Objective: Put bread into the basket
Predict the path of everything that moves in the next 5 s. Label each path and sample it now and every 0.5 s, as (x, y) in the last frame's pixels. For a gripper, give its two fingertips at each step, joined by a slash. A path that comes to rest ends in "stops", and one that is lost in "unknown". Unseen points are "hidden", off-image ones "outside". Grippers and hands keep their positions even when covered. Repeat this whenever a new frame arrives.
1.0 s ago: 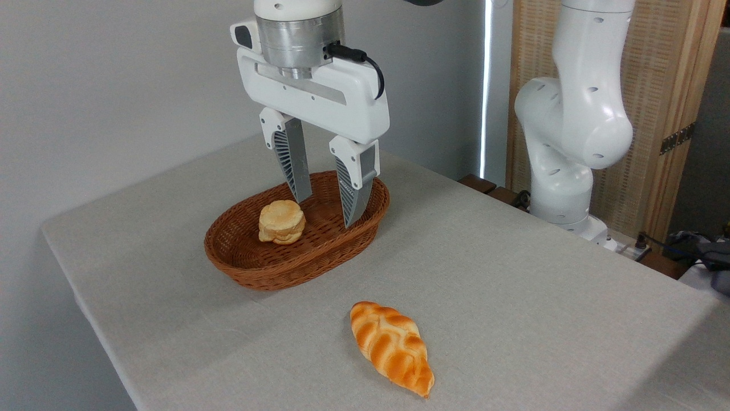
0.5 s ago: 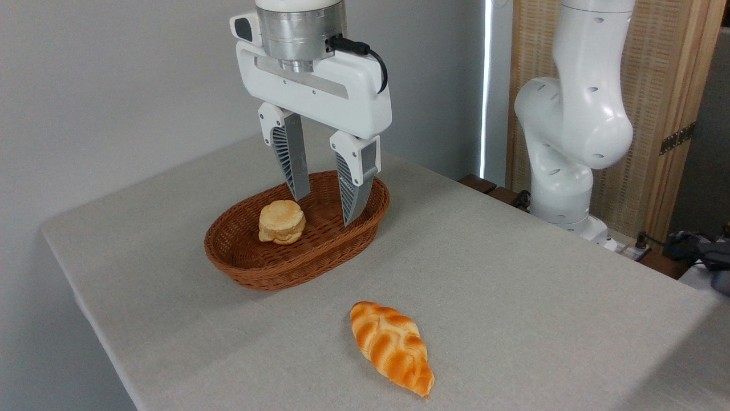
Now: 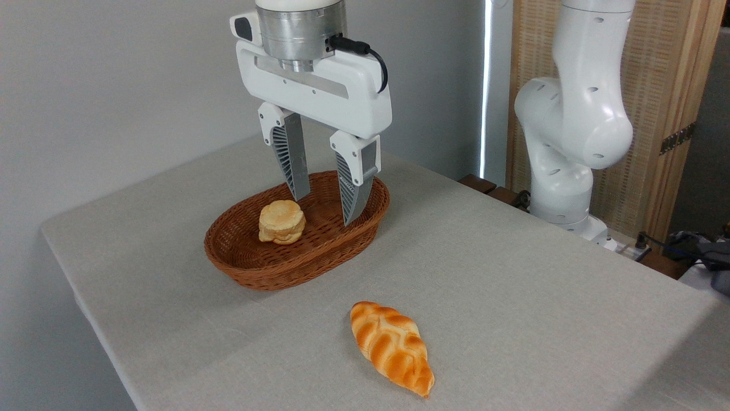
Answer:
long braided orange bread: (391, 347) (391, 347) (391, 347) (393, 346) (396, 343) (400, 340) (403, 338) (405, 336) (408, 335) (396, 327) (333, 284)
white robot gripper with grey fingers: (299, 202)/(346, 226) (301, 206)/(349, 229) (306, 224)/(357, 242) (314, 257)/(370, 268) (328, 293)/(387, 295) (342, 329)/(404, 322) (357, 343)/(414, 335) (373, 343)/(418, 337) (389, 343)/(423, 339) (381, 330)/(409, 330) (322, 279)/(345, 283)

